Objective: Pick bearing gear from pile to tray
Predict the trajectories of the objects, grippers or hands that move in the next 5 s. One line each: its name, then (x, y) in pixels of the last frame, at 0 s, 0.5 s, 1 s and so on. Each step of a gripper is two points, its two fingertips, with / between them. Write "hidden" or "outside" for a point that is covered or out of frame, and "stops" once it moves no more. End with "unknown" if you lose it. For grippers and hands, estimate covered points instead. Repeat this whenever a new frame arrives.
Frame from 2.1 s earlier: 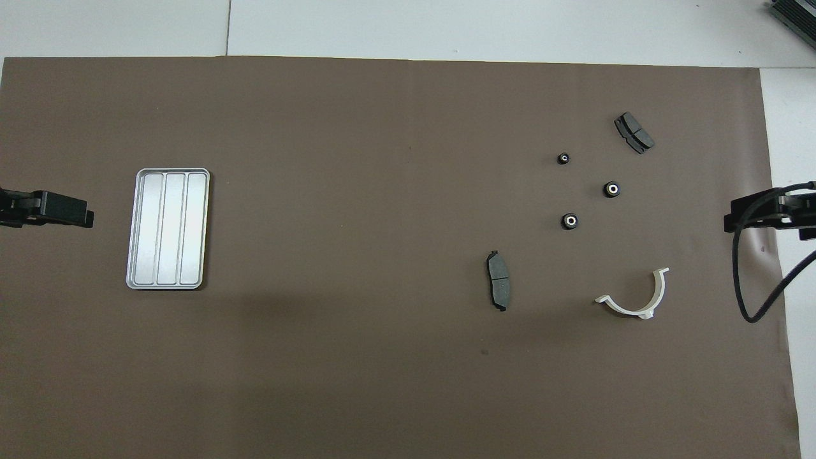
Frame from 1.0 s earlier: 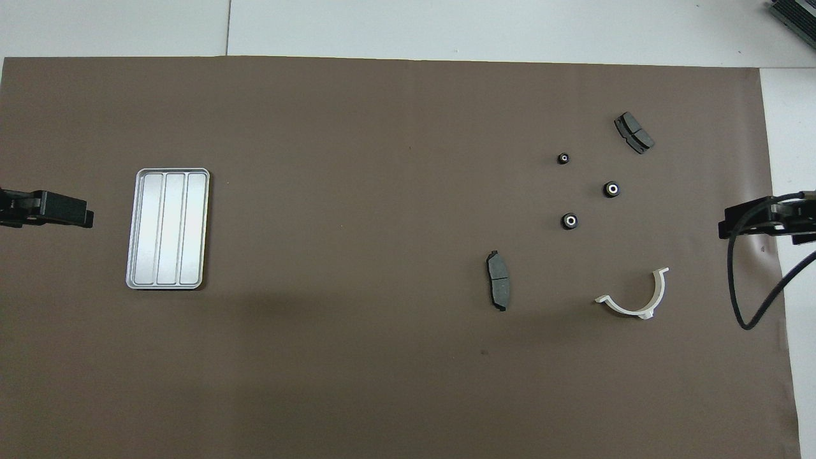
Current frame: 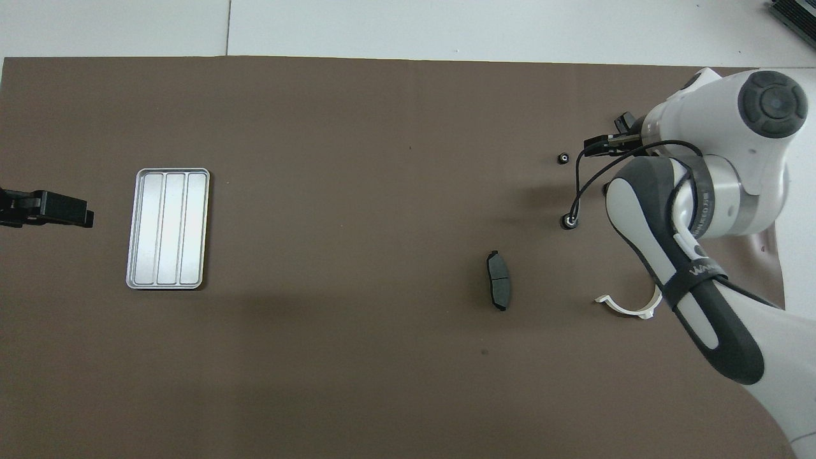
small black bearing gear: (564, 159) hidden hidden hidden hidden hidden hidden hidden hidden hidden (393, 212)
robot's left gripper: (84, 218)/(17, 219) (84, 218)/(17, 219) (84, 218)/(17, 219) (84, 218)/(17, 219) (84, 218)/(17, 219) (84, 218)/(17, 219) (84, 218)/(17, 219) (97, 210)/(30, 210) (185, 203)/(121, 200) (280, 191)/(224, 191) (342, 192)/(290, 194)
robot's right gripper: (639, 147)/(590, 151) (590, 149)/(547, 154) (587, 150)/(549, 154) (583, 161)/(555, 164) (573, 161)/(561, 162) (573, 155)/(562, 156) (503, 166)/(492, 165) (408, 210)/(397, 209) (400, 213)/(389, 213) (427, 205)/(384, 202) (567, 157)/(519, 158)

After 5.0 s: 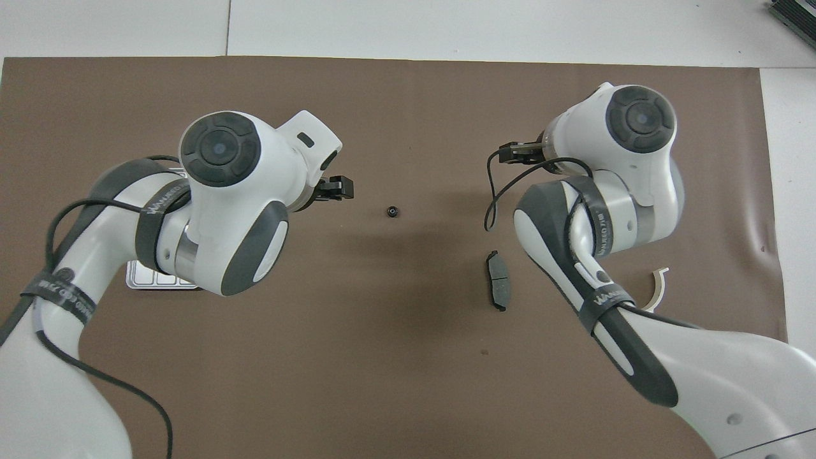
small black bearing gear: (393, 212) (393, 212) (393, 212) hidden hidden hidden hidden (257, 166) (205, 171) (195, 179) hidden
robot's left gripper: (334, 191)/(283, 194) (393, 200)/(347, 203) (403, 189)/(363, 191) (402, 198)/(366, 200) (404, 205)/(375, 206) (392, 205)/(381, 205) (342, 189)/(330, 191) (241, 167)/(229, 169) (198, 172)/(186, 173) (194, 174)/(182, 175) (203, 171)/(160, 174)
robot's right gripper: (555, 159)/(507, 159) (642, 168)/(597, 178) (632, 176)/(590, 186) (633, 183)/(592, 194) (630, 185)/(596, 193) (619, 186)/(604, 190) (618, 180)/(602, 184) (543, 173)/(525, 173) (433, 197)/(416, 194) (410, 193)/(394, 190) (410, 196)/(393, 193)

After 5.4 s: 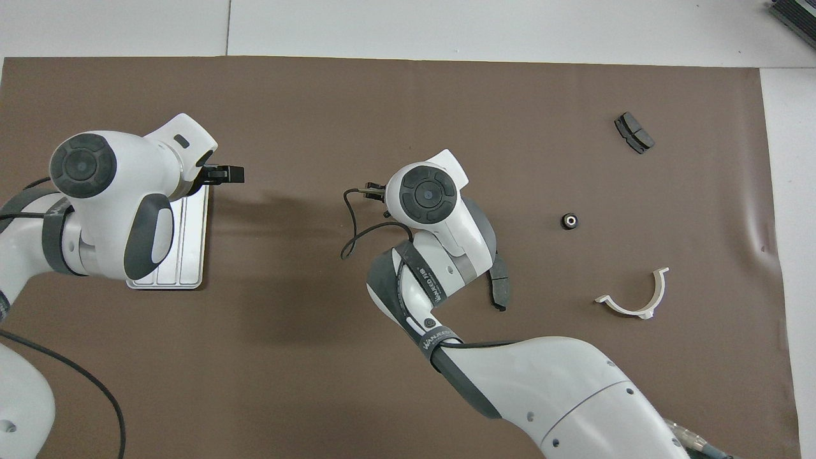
black bearing gear with silver hub: hidden (400, 198) (400, 198) (400, 198) hidden hidden hidden (340, 176) (239, 181) (194, 217) (186, 230)
robot's left gripper: (234, 173)/(186, 173) (311, 176)/(263, 178) (381, 185)/(334, 189) (404, 181)/(358, 185) (425, 189)/(383, 191) (419, 187)/(388, 188) (398, 191)/(382, 192) (325, 180)/(307, 182) (234, 182)/(215, 183) (194, 215)/(176, 216) (194, 224)/(164, 226)
robot's right gripper: (423, 201)/(383, 194) (502, 169)/(456, 162) (597, 186)/(552, 192) (588, 206)/(550, 223) (587, 215)/(551, 233) (583, 217)/(554, 232) (577, 220)/(563, 227) (575, 220)/(561, 226) (536, 188)/(519, 189) (440, 193)/(424, 190) (401, 197)/(385, 194)

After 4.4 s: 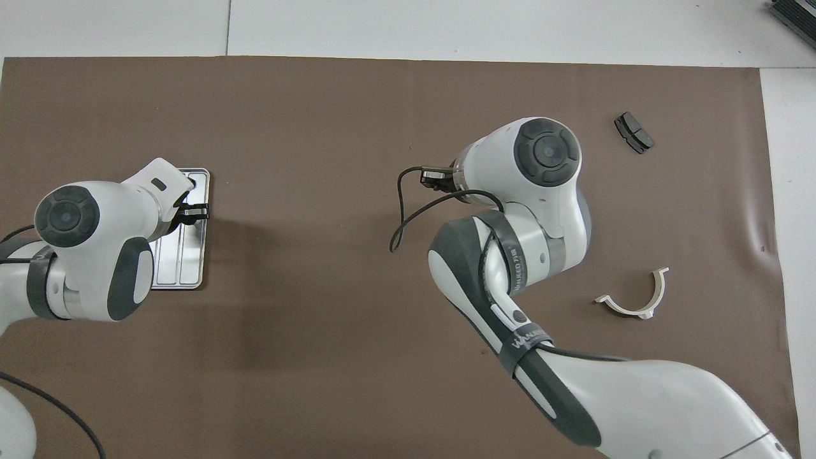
black bearing gear with silver hub: (196, 214) (186, 230) (185, 231) hidden hidden (185, 231) (185, 231) (185, 231) (185, 231) (185, 231) hidden
black bearing gear with silver hub: hidden hidden hidden hidden (395, 194) hidden hidden hidden hidden hidden (330, 172)
robot's left gripper: (197, 209)/(179, 210) (192, 223)/(168, 225) (193, 208)/(142, 209) (242, 194)/(192, 193) (351, 182)/(303, 184) (395, 181)/(351, 184) (411, 186)/(371, 188) (413, 180)/(377, 182) (408, 186)/(381, 187) (393, 187)/(377, 188) (316, 175)/(299, 177)
robot's right gripper: (457, 188)/(440, 185) (401, 198)/(385, 195) (408, 196)/(382, 191) (496, 153)/(452, 142) (627, 151)/(578, 140) (754, 169)/(697, 158) outside/(752, 201) (806, 215)/(735, 208) (798, 218)/(726, 213) stops

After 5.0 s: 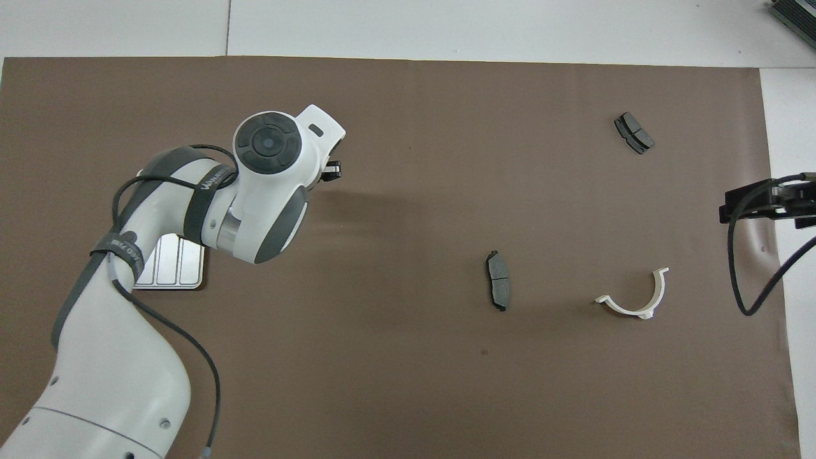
black bearing gear with silver hub: (330, 172) (226, 170) (173, 186) (163, 200) stops
robot's left gripper: (310, 175)/(293, 177) (203, 172)/(184, 173) (170, 182)/(152, 184) (164, 195)/(144, 196) (178, 192)/(130, 194) (166, 191)/(111, 190) (79, 179)/(13, 178) (51, 193)/outside (45, 198)/outside (44, 202)/outside (44, 207)/outside

